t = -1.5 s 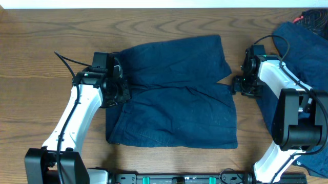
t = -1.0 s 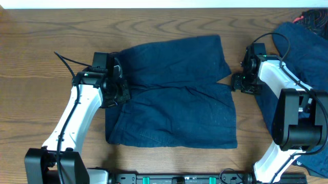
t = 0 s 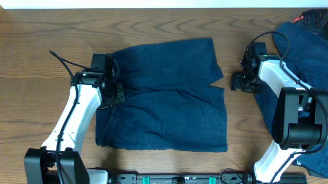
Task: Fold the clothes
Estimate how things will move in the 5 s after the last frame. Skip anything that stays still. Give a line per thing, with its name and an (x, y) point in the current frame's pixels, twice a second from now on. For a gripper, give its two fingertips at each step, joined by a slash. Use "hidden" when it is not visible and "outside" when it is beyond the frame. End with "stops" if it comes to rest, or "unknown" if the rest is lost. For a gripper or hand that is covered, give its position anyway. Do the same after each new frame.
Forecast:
robot's right gripper: (233, 88)/(248, 91) (224, 93)/(238, 94) (228, 94)/(242, 95) (228, 93)/(242, 94) (227, 93)/(242, 94) (233, 97)/(249, 98) (227, 98)/(243, 97) (226, 98)/(242, 97) (223, 98)/(239, 97) (217, 96)/(232, 95) (222, 94)/(237, 95)

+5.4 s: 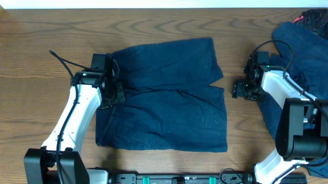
robot's right gripper: (235, 95)/(251, 98) (229, 95)/(245, 97) (224, 95)/(240, 96) (221, 92)/(236, 93) (220, 89)/(235, 90) (221, 90)/(236, 91) (227, 91)/(243, 91) (226, 94)/(243, 94) (225, 95)/(242, 94) (223, 93)/(239, 92) (221, 90)/(237, 90)

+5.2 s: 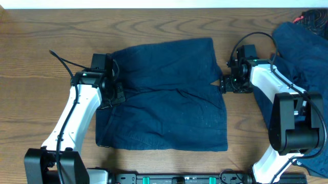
navy blue shorts: (164, 98) (164, 98) (164, 98) (162, 98) (159, 96) (158, 96) (158, 97) (164, 95) (171, 94) stops
robot's left gripper: (116, 101)/(117, 101) (116, 101)/(117, 101) (116, 101)/(117, 101) (114, 102)/(115, 102) (104, 99)/(105, 99) (105, 105)/(109, 104) (104, 108)/(109, 107) (109, 106)/(114, 105) (114, 103)/(122, 101) (112, 100)/(120, 98) (122, 115)/(128, 114)
robot's right gripper: (221, 90)/(237, 90) (222, 90)/(239, 90) (223, 91)/(240, 91) (224, 91)/(241, 91) (224, 91)/(241, 91) (224, 91)/(241, 91) (224, 91)/(241, 91) (230, 92)/(247, 94) (239, 92)/(257, 96) (231, 95)/(249, 97) (210, 111)/(224, 110)

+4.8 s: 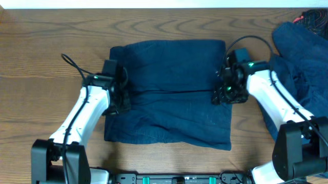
navy blue shorts: (171, 94) (170, 89) (170, 84) (172, 79) stops
robot's left gripper: (119, 111)/(126, 110) (123, 114)/(129, 112) (124, 100)/(130, 98) (112, 107)/(130, 103) (112, 127)/(127, 117) (115, 128)/(122, 119) (116, 127)/(121, 122) (116, 124)/(120, 120) (119, 122)/(120, 122) stops
robot's right gripper: (212, 103)/(228, 102) (208, 110)/(221, 109) (206, 90)/(221, 89) (216, 91)/(238, 91) (217, 103)/(243, 103) (219, 104)/(245, 105) (218, 104)/(244, 108) (218, 104)/(244, 108) (218, 107)/(244, 114) (209, 123)/(229, 139) (216, 122)/(233, 141)

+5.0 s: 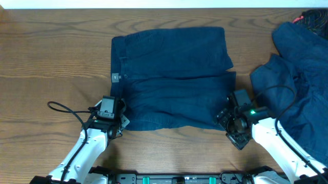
navy blue shorts: (172, 79) (172, 79) (172, 79) (170, 84) (169, 90) (167, 89) (168, 85) (168, 84) (165, 83) stops
robot's left gripper: (119, 124)/(120, 123) (119, 124)/(120, 123) (119, 125)/(121, 123) (119, 127)/(120, 126) (121, 139)/(121, 138) (117, 135)/(118, 135) (106, 100)/(107, 99) (102, 86)/(103, 86) (96, 83)/(103, 78) (95, 78)/(103, 73) (113, 94)/(121, 89)
robot's right gripper: (216, 122)/(233, 141) (225, 119)/(237, 134) (226, 124)/(236, 137) (230, 126)/(231, 127) (239, 121)/(239, 121) (251, 85)/(251, 85) (235, 60)/(235, 60) (219, 48)/(219, 48) (210, 40)/(218, 41) (219, 54)/(237, 57) (213, 76)/(231, 80)

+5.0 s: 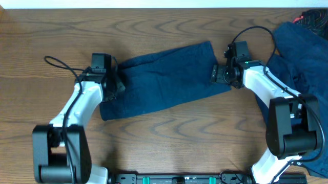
navy blue shorts: (164, 82) (164, 85) (170, 91) (174, 95) (174, 95) (177, 94) (170, 94) (162, 92) (154, 90) (152, 86) (153, 81)
robot's left gripper: (113, 94)/(121, 89) (118, 101)/(124, 98) (121, 110)/(127, 108) (106, 102)/(124, 95) (108, 115)/(126, 106) (126, 109)/(126, 109) (118, 101)/(119, 101) (116, 95)/(116, 95) (118, 83)/(118, 83) (117, 80)/(118, 80) (116, 74)/(117, 74)
robot's right gripper: (213, 76)/(231, 80) (224, 94)/(224, 94) (233, 105)/(233, 105) (231, 90)/(245, 94) (231, 90)/(247, 95) (230, 90)/(246, 95) (203, 84)/(203, 84) (169, 98)/(169, 98) (141, 110)/(141, 110) (151, 97)/(156, 95) (202, 93)/(206, 93)

